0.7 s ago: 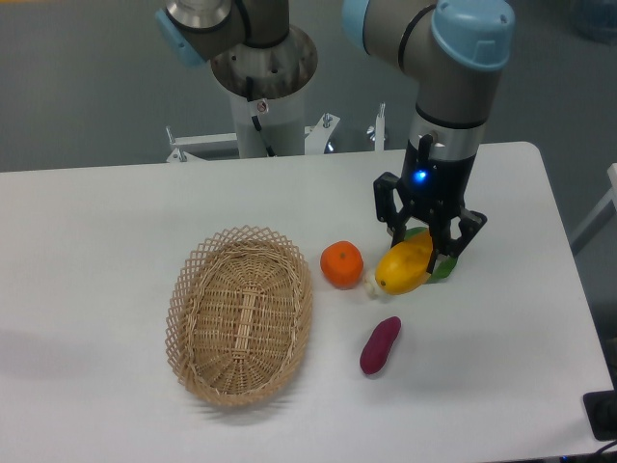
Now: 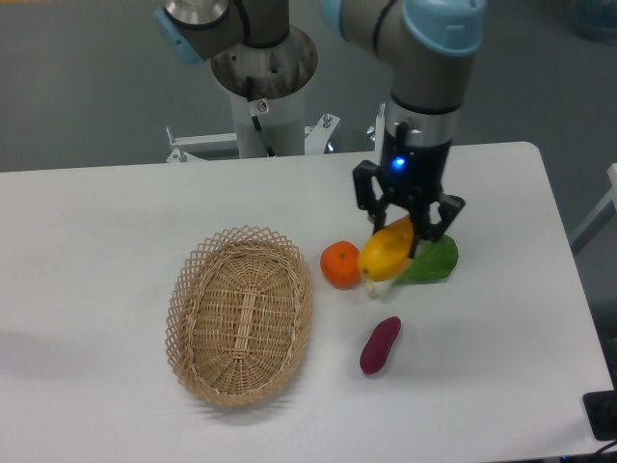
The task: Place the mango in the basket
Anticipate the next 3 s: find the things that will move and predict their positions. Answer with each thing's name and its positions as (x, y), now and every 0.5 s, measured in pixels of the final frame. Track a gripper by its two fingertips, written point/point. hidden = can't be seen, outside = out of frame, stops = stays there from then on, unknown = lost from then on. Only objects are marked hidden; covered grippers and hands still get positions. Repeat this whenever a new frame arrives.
yellow mango: (390, 248) (312, 273) (249, 310) (230, 324) (225, 332) stops
gripper: (418, 251)/(386, 236) (327, 278)/(295, 265) (261, 317)/(233, 305) (250, 330)/(225, 317) (244, 335)/(214, 320) (252, 339)/(207, 316) (370, 310)/(316, 285)

